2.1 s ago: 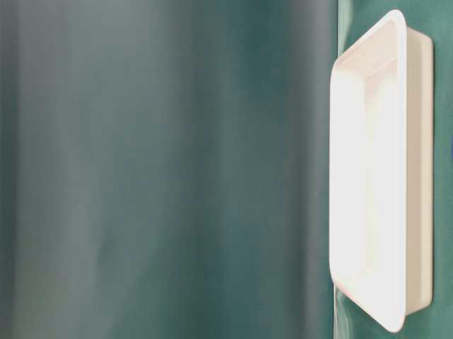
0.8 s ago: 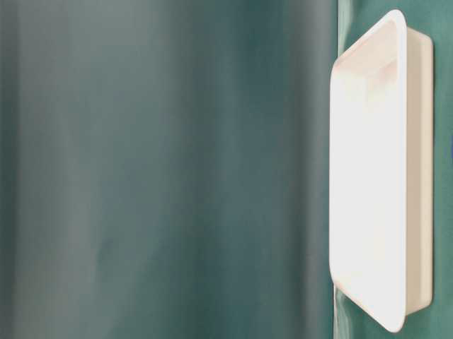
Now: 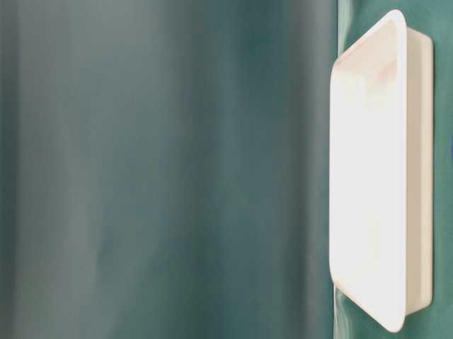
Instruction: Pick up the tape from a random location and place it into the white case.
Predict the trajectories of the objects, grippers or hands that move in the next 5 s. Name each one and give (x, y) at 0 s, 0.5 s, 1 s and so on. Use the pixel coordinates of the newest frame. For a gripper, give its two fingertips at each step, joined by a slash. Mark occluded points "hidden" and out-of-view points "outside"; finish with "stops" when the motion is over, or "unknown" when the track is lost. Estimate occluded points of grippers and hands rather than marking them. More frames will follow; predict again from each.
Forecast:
left gripper: outside outside outside (13, 143)/(62, 120) (18, 19)/(68, 26) (70, 0)/(99, 0) (242, 0)/(203, 2) (251, 0)/(228, 5) (279, 0)/(255, 4) (396, 5)/(368, 13) outside

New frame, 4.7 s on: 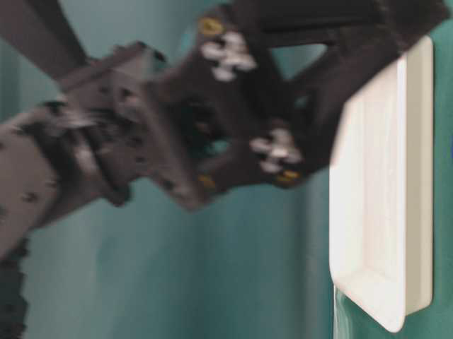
white tape roll: hidden hidden hidden hidden hidden hidden hidden hidden (262, 108) (97, 113) (60, 114)
left gripper: (446, 7)/(418, 18) outside outside outside outside outside outside outside (291, 100)/(288, 101) (140, 112)/(149, 107) (107, 114)/(117, 109)

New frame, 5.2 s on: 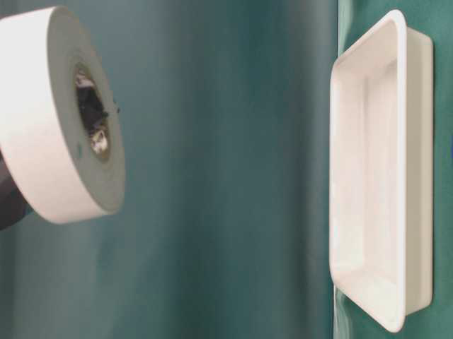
white tape roll: (60, 114) (101, 128) (141, 141) (164, 159) (170, 164) (176, 166) (219, 175) (313, 200) (361, 193) (373, 189) (385, 185)
left gripper: (107, 114)/(118, 109) (134, 129)/(141, 128) (160, 144)/(164, 146) (175, 161)/(178, 162) (180, 167)/(183, 167) (186, 169)/(189, 170) (229, 178)/(232, 179) (322, 202)/(324, 202) (370, 196)/(372, 195) (375, 190)/(375, 191) (381, 185)/(377, 187)

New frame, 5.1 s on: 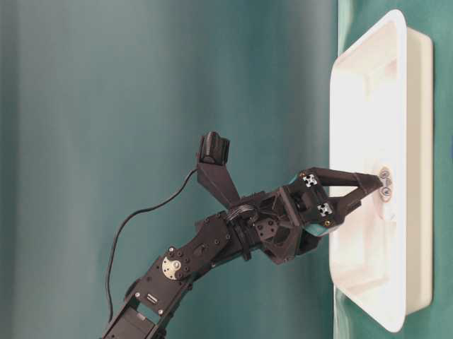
left gripper: (382, 184)/(378, 186) (314, 188)/(307, 199) (242, 196)/(234, 213) (220, 207)/(212, 221) (197, 219)/(191, 230) (184, 226)/(178, 234) outside outside outside outside outside
right gripper: outside outside outside outside outside outside outside outside outside (234, 0)/(214, 5) (239, 39)/(218, 56)

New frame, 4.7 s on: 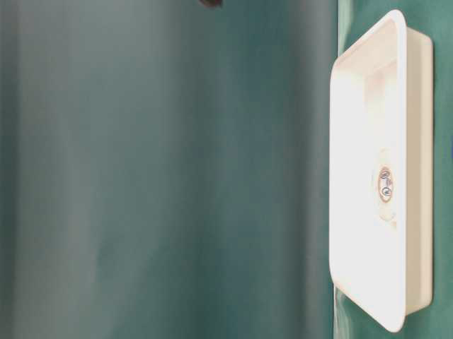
right gripper: (234, 0)/(214, 5) (242, 64)/(221, 88) (253, 131)/(229, 151) (282, 159)/(257, 175) (341, 145)/(308, 163) (372, 129)/(335, 150) (375, 121)/(338, 144) (378, 120)/(339, 144) (399, 125)/(361, 148) (452, 132)/(432, 157) outside

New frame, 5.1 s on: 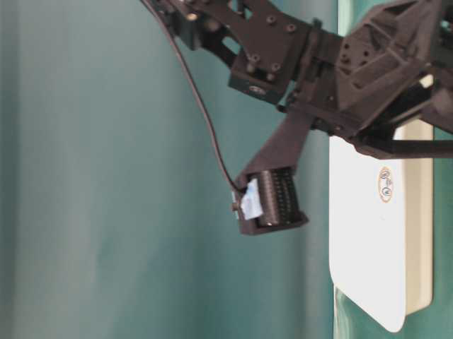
blue tape roll: hidden hidden hidden hidden (352, 155) (247, 165) (206, 161) (200, 159) (199, 159) (199, 157) (203, 142)
right gripper: outside outside outside outside (384, 151)/(359, 155) (268, 163)/(251, 166) (224, 160)/(210, 163) (217, 158)/(204, 161) (217, 159)/(203, 162) (215, 159)/(204, 160) (218, 148)/(208, 146)

